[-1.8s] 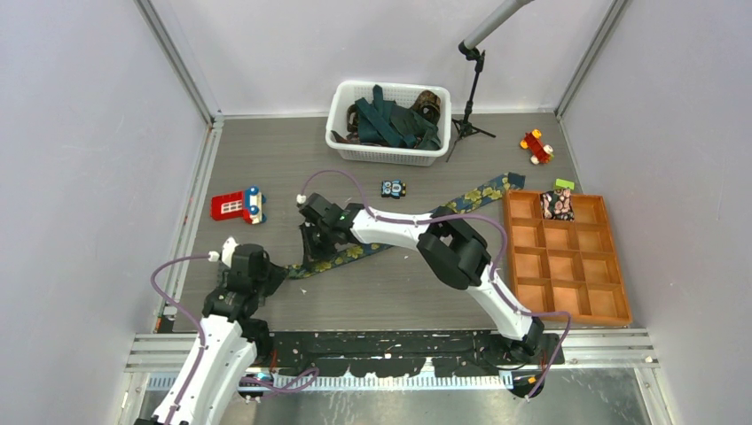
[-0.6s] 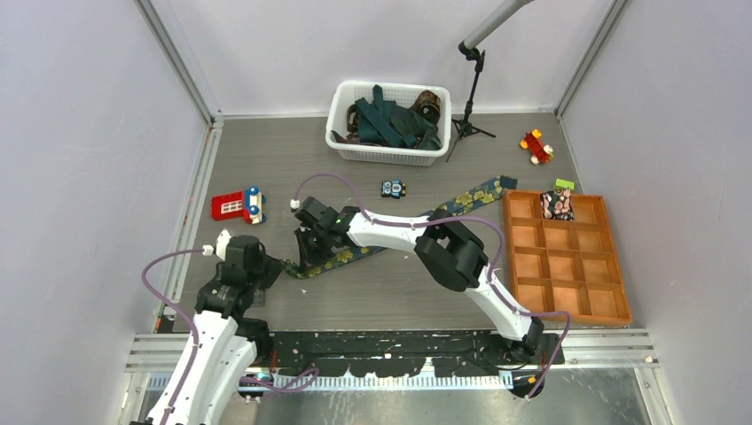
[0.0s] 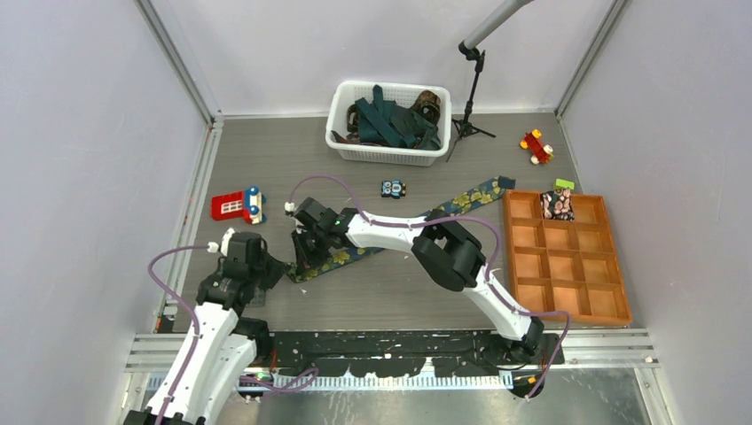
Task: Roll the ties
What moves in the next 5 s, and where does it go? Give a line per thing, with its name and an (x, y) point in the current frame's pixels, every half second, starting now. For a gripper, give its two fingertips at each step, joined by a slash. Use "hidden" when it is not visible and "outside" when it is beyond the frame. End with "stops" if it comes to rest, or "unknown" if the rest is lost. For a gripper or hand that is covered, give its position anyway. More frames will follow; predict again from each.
robot's left gripper: (286, 268)/(287, 267) (290, 267)/(291, 267) (289, 264)/(290, 264) (282, 270)/(283, 269) (289, 269)/(290, 268) (295, 266)/(295, 265) (305, 266)/(306, 265) (309, 263)/(313, 258) (308, 260)/(315, 253) (307, 260)/(309, 257) (306, 261)/(307, 261)
robot's right gripper: (299, 273)/(299, 273) (313, 254)/(313, 254) (305, 274)/(306, 274) (292, 279)/(292, 279) (306, 268)/(306, 268) (335, 250)/(335, 250) (343, 255)/(343, 255) (343, 255)/(343, 255) (340, 255)/(346, 254) (322, 254)/(331, 254) (311, 252)/(320, 254)

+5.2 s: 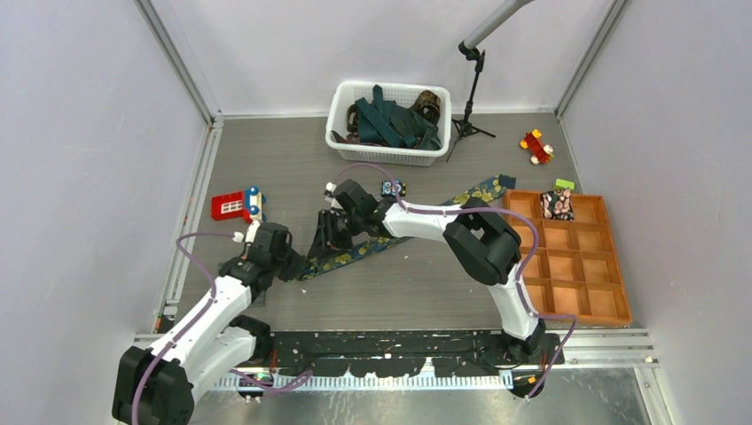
robot's left gripper: (306, 262)/(307, 261) (305, 264)/(305, 263) (304, 263)/(305, 262) (287, 274)/(298, 262) (290, 277)/(300, 268) (298, 276)/(309, 267) stops
robot's right gripper: (309, 257)/(318, 258) (312, 265)/(318, 267) (315, 269)/(315, 269) (320, 264)/(321, 264) (328, 267)/(328, 267) (328, 266)/(328, 266) (328, 266)/(328, 266) (328, 266)/(328, 266) (328, 266)/(328, 266) (327, 264)/(329, 264) (325, 261)/(333, 258)

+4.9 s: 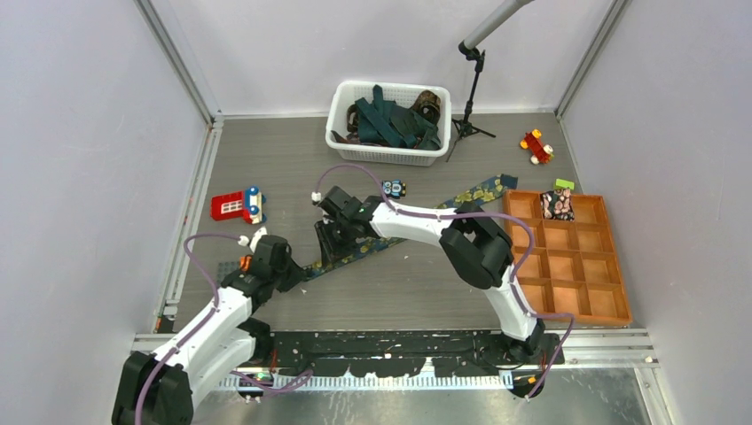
robot's left gripper: (303, 274)/(304, 273) (298, 278)/(299, 277) (296, 274)/(297, 273) (294, 272)/(295, 271) (293, 271)/(294, 270) (293, 268)/(294, 267) (296, 269)/(298, 268) (301, 269)/(302, 268) (305, 268)/(306, 267) (310, 266)/(312, 265) (309, 267)/(318, 261)
robot's right gripper: (325, 263)/(333, 260) (333, 240)/(339, 237) (319, 266)/(322, 265) (313, 271)/(315, 270) (309, 268)/(310, 267) (306, 276)/(308, 276) (305, 277)/(306, 277) (309, 275)/(310, 274) (318, 268)/(319, 267) (326, 268)/(328, 267) (326, 268)/(328, 267)

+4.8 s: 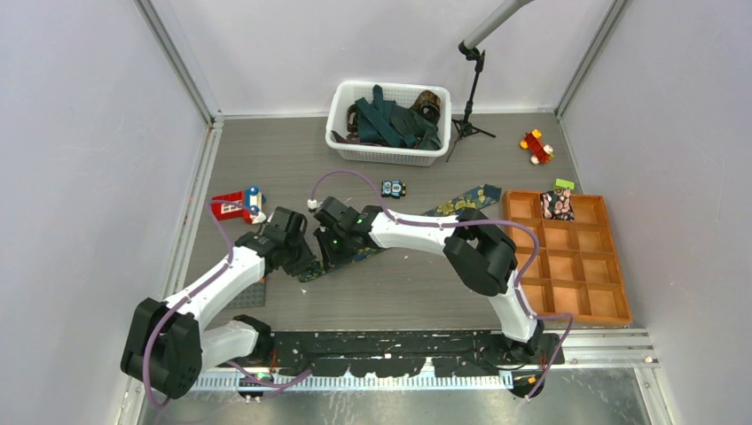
robot's left gripper: (310, 267)/(316, 263) (308, 265)/(320, 258) (312, 259)/(315, 257) (309, 256)/(309, 255) (290, 259)/(296, 256) (280, 266)/(291, 260) (283, 272)/(294, 266) (294, 274)/(308, 265) (298, 274)/(311, 265) (301, 273)/(310, 265) (305, 268)/(307, 266)
robot's right gripper: (326, 268)/(328, 267) (326, 267)/(329, 265) (323, 259)/(329, 258) (316, 258)/(324, 256) (308, 259)/(320, 256) (314, 268)/(320, 266) (320, 264)/(322, 263) stops

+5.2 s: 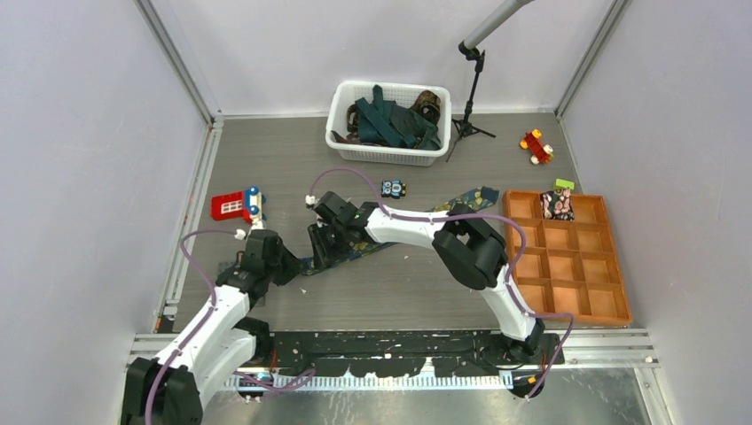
robot's left gripper: (302, 267)/(303, 266) (290, 265)/(293, 263) (287, 266)/(290, 264) (287, 265)/(289, 263) (291, 258)/(294, 257) (301, 265)/(304, 264) (308, 264)/(311, 263) (309, 264)/(321, 260) (311, 262)/(325, 258) (310, 262)/(322, 258) (290, 259)/(306, 253)
robot's right gripper: (318, 265)/(327, 261) (312, 259)/(314, 258) (302, 267)/(303, 266) (302, 268)/(303, 268) (301, 271)/(302, 271) (306, 273)/(306, 273) (316, 267)/(320, 265) (326, 251)/(331, 250) (325, 251)/(333, 249) (322, 254)/(332, 252) (311, 254)/(319, 252)

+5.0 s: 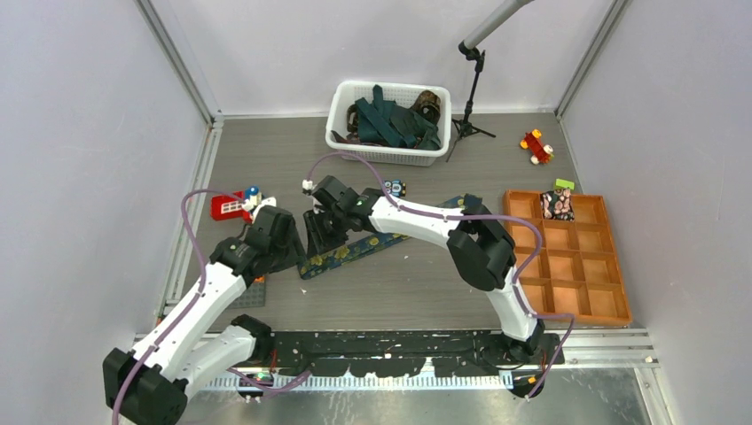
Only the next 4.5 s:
robot's left gripper: (288, 260)/(304, 254) (282, 270)/(298, 263) (289, 275)/(303, 267) (294, 276)/(308, 267) (301, 274)/(310, 267) (305, 269)/(307, 268) (296, 269)/(298, 267) (290, 264)/(293, 263) stops
robot's right gripper: (310, 255)/(319, 252) (318, 261)/(324, 259) (321, 262)/(325, 261) (322, 262)/(324, 261) (322, 262)/(324, 261) (323, 257)/(340, 248) (353, 230)/(367, 224) (314, 250)/(316, 249) (305, 262)/(306, 262) (301, 265)/(301, 265)

